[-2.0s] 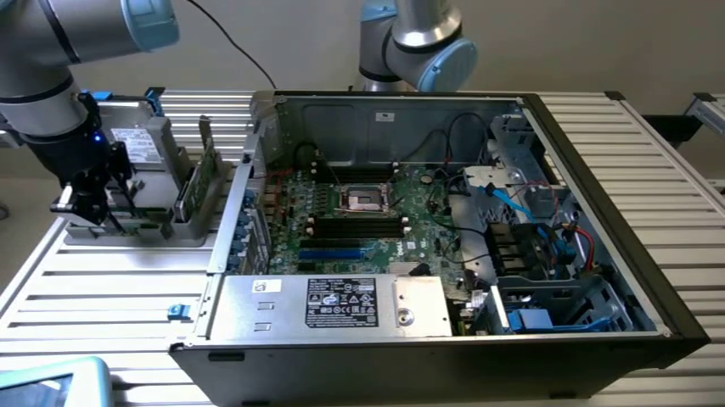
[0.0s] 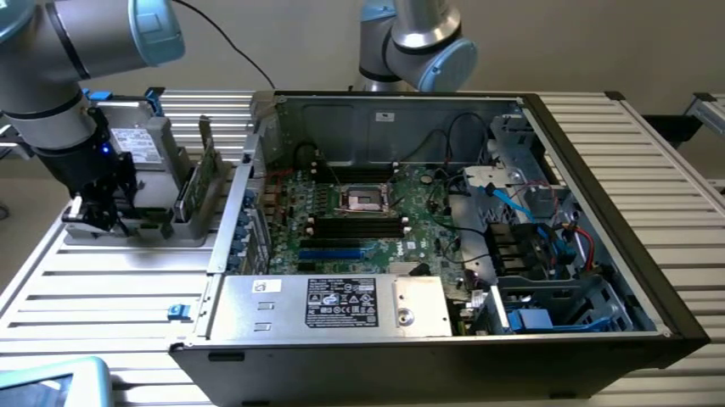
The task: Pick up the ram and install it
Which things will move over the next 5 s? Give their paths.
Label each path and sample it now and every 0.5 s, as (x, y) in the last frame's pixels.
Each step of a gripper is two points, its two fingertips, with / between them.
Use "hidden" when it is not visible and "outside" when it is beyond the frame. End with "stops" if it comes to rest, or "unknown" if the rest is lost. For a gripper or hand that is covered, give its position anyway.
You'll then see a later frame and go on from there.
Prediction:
green RAM stick: (118, 228) (118, 228) (118, 228) (114, 223) (108, 214) (101, 205) (95, 196) (87, 184) (78, 172) (70, 160) (72, 146)
gripper: (132, 218)/(122, 235) (129, 223)/(125, 231) (127, 226)/(127, 228) (126, 224)/(126, 226) (120, 215)/(119, 217) (113, 205)/(112, 206) (106, 194)/(105, 196) (99, 182)/(98, 184) (90, 170)/(89, 172) (82, 157)/(81, 159) (83, 143)/(82, 145)

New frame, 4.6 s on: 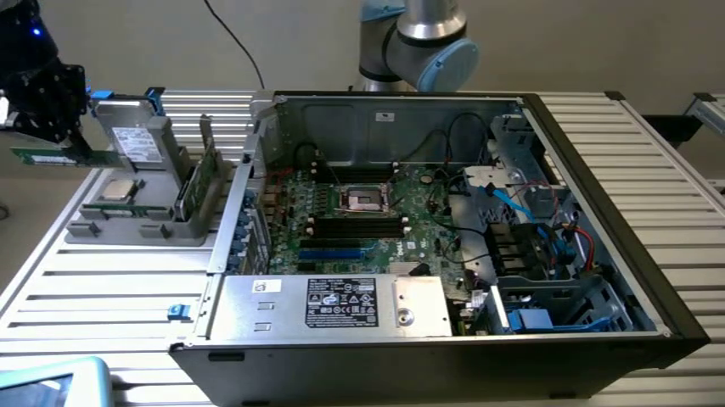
green RAM stick: (68, 157) (73, 143) (78, 129) (91, 120) (108, 114) (125, 109) (142, 103) (161, 101) (181, 101) (202, 101) (222, 101)
gripper: (81, 154)/(80, 156) (85, 141)/(83, 142) (93, 126)/(92, 127) (105, 113)/(104, 114) (122, 107)/(121, 108) (140, 101)/(139, 102) (160, 99)/(159, 100) (180, 98)/(179, 99) (200, 98)/(199, 99) (221, 98)/(220, 99) (241, 98)/(241, 99)

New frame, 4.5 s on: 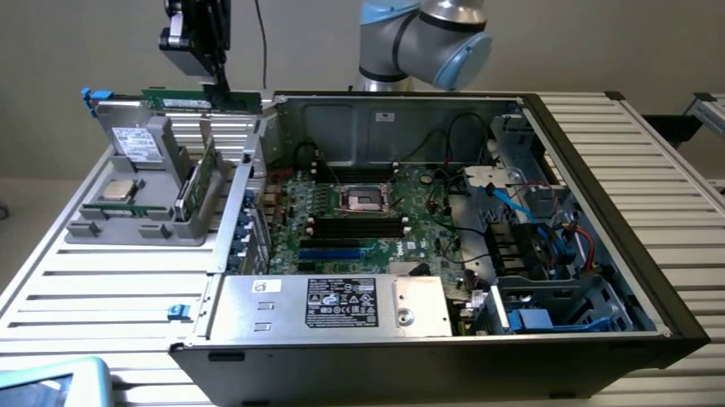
green RAM stick: (202, 101) (222, 101) (243, 101) (263, 101) (284, 101) (301, 100) (317, 99) (330, 99) (341, 101) (351, 102) (353, 103)
gripper: (221, 98)/(220, 99) (241, 98)/(241, 99) (261, 97)/(261, 99) (281, 97)/(281, 99) (301, 98)/(301, 99) (320, 97)/(319, 99) (334, 95)/(334, 97) (345, 95)/(344, 96) (357, 96)/(357, 98) (368, 98)/(368, 99) (368, 98)/(368, 100)

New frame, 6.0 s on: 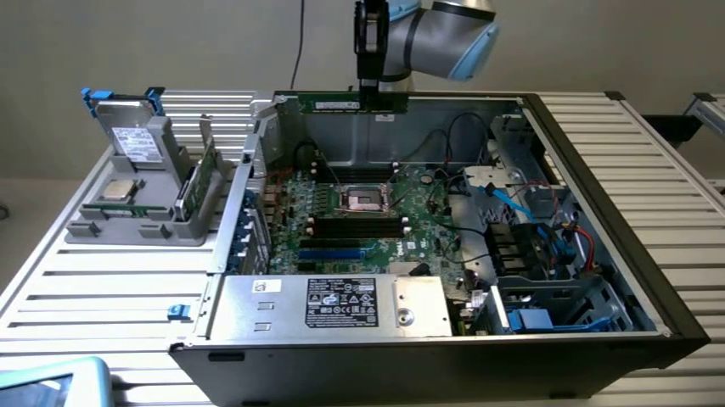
green RAM stick: (353, 103) (353, 107) (354, 112) (355, 118) (356, 124) (357, 130) (357, 136) (358, 142) (358, 148) (358, 154) (358, 159)
gripper: (368, 98)/(368, 100) (368, 103)/(368, 104) (370, 108)/(370, 110) (372, 112)/(372, 113) (372, 119)/(372, 120) (372, 127)/(372, 128) (372, 133)/(372, 134) (372, 139)/(372, 140) (371, 145)/(371, 146) (371, 150)/(372, 152) (371, 155)/(372, 157)

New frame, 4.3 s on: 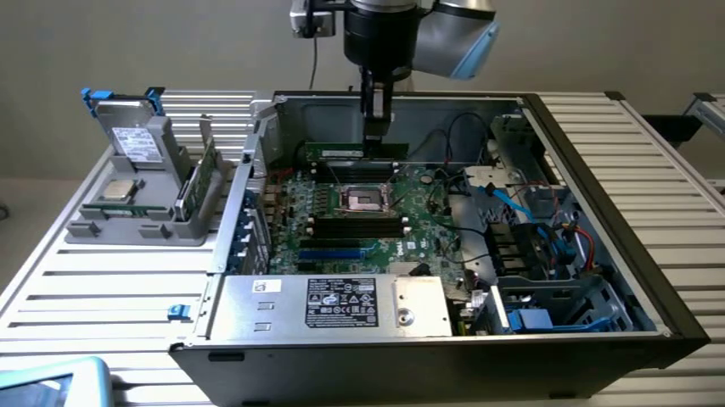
green RAM stick: (358, 151) (358, 157) (358, 162) (358, 167) (359, 172) (359, 177) (359, 180) (360, 185) (360, 190) (360, 196) (360, 202)
gripper: (371, 148)/(371, 149) (371, 153)/(372, 155) (371, 159)/(372, 160) (371, 164)/(371, 165) (371, 169)/(371, 170) (371, 173)/(371, 174) (371, 177)/(371, 178) (373, 182)/(373, 183) (373, 188)/(373, 189) (373, 194)/(373, 196) (373, 199)/(373, 200)

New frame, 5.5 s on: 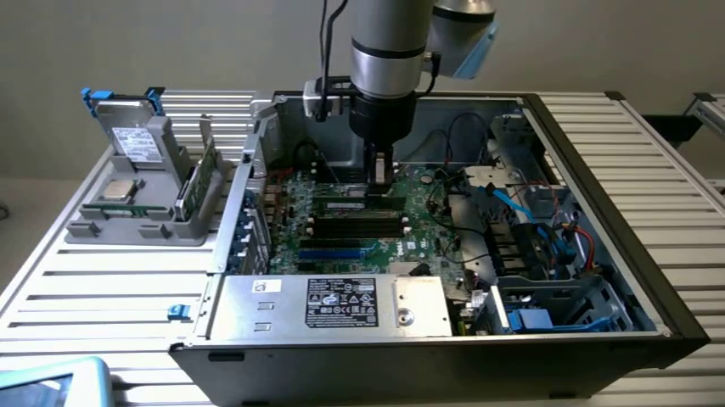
green RAM stick: (359, 203) (359, 204) (358, 206) (358, 210) (358, 213) (358, 214) (358, 216) stops
gripper: (372, 200)/(372, 202) (372, 200)/(372, 202) (370, 203)/(371, 204) (370, 207)/(370, 209) (370, 210)/(371, 212) (372, 212)/(372, 213) stops

